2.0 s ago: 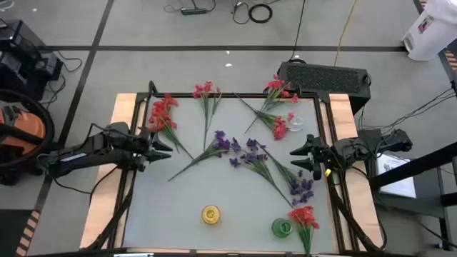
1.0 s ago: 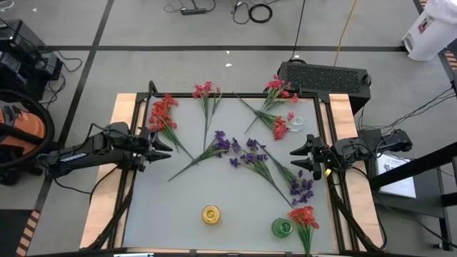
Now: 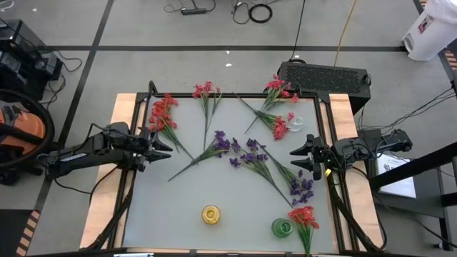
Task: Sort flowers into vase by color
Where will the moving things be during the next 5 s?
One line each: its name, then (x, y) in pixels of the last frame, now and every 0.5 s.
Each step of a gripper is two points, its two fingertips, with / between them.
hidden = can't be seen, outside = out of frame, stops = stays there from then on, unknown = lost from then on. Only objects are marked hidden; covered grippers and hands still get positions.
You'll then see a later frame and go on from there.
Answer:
robot's left gripper: (173, 151)/(172, 156) (173, 151)/(172, 156) (173, 151)/(172, 156) (174, 149)/(172, 155) (174, 140)/(173, 145) (174, 128)/(173, 132) (178, 123)/(180, 123) (187, 134)/(189, 134) (192, 126)/(191, 129) (196, 113)/(195, 118) (198, 137)/(197, 143)

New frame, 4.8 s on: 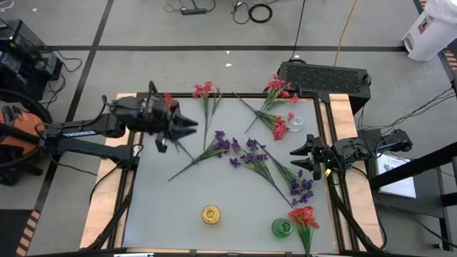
robot's left gripper: (199, 126)/(198, 132) (191, 141)/(191, 147) (178, 136)/(183, 138) (182, 141)/(187, 142) (173, 151)/(179, 154) (181, 147)/(187, 149) (179, 144)/(185, 144) (176, 146)/(182, 144) (177, 149)/(183, 147) (173, 145)/(179, 142) (177, 140)/(183, 138)

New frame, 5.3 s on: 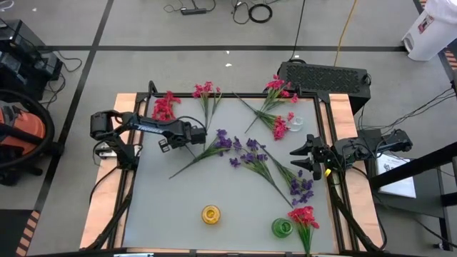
red flower bunch: (170, 121) (171, 121) (171, 121) (176, 121) (177, 120) (180, 119) (190, 108) (215, 104) (228, 102) (238, 110) (242, 116)
robot's left gripper: (177, 140)/(183, 138) (179, 139)/(184, 137) (180, 139)/(184, 137) (182, 139)/(183, 138) (183, 139)/(184, 138) (182, 133)/(183, 132) (188, 121)/(189, 121) (210, 119)/(211, 120) (222, 118)/(223, 119) (228, 124)/(229, 126) (233, 136)/(233, 138)

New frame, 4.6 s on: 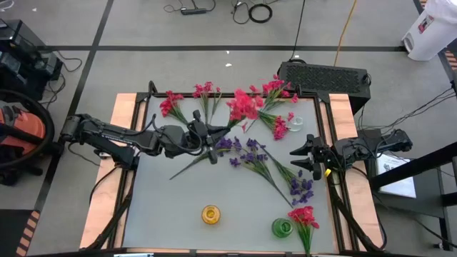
red flower bunch: (241, 113) (243, 117) (245, 120) (243, 119) (244, 120) (252, 124) (256, 129) (258, 133) (258, 136) (261, 141) (261, 142)
robot's left gripper: (230, 129)/(231, 130) (233, 135)/(233, 136) (232, 134)/(233, 136) (233, 132)/(233, 134) (233, 133)/(234, 135) (241, 139)/(241, 140) (244, 144)/(244, 146) (245, 148)/(246, 150) (245, 149)/(245, 151) (249, 157)/(249, 159) (250, 156)/(250, 158)
robot's right gripper: (290, 162)/(290, 154) (290, 161)/(289, 153) (290, 161)/(289, 153) (295, 152)/(293, 143) (289, 151)/(287, 140) (280, 153)/(279, 142) (265, 156)/(265, 144) (256, 157)/(256, 145) (257, 155)/(257, 143) (252, 158)/(252, 146) (253, 159)/(252, 147)

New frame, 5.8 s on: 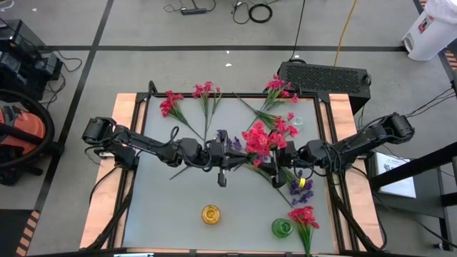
red flower bunch: (261, 143) (264, 145) (268, 144) (273, 138) (279, 132) (290, 118) (301, 102) (308, 90) (307, 89) stops
robot's left gripper: (250, 158)/(250, 159) (252, 161)/(252, 162) (251, 161)/(251, 163) (251, 160)/(251, 167) (237, 145)/(238, 153) (221, 137)/(225, 144) (213, 138)/(217, 144) (212, 142)/(216, 148) stops
robot's right gripper: (251, 162)/(250, 150) (252, 161)/(251, 149) (251, 156)/(251, 155) (251, 155)/(251, 155) (262, 144)/(262, 144) (282, 123)/(282, 123) (296, 106)/(296, 106) (303, 97)/(304, 97) (306, 96)/(306, 96) (306, 93)/(307, 93) (300, 96)/(300, 96)

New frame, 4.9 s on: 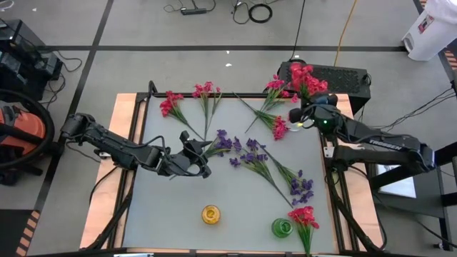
red flower bunch: (306, 88) (301, 90) (291, 95) (286, 103) stops
robot's right gripper: (301, 95)/(301, 95) (297, 99)/(301, 97) (299, 104)/(309, 99) (293, 122)/(298, 115) (291, 136)/(293, 129) (292, 140)/(294, 133) (291, 142)/(293, 134) (282, 154)/(283, 146) (281, 168)/(282, 159) (285, 179)/(285, 170) (284, 194)/(284, 187)

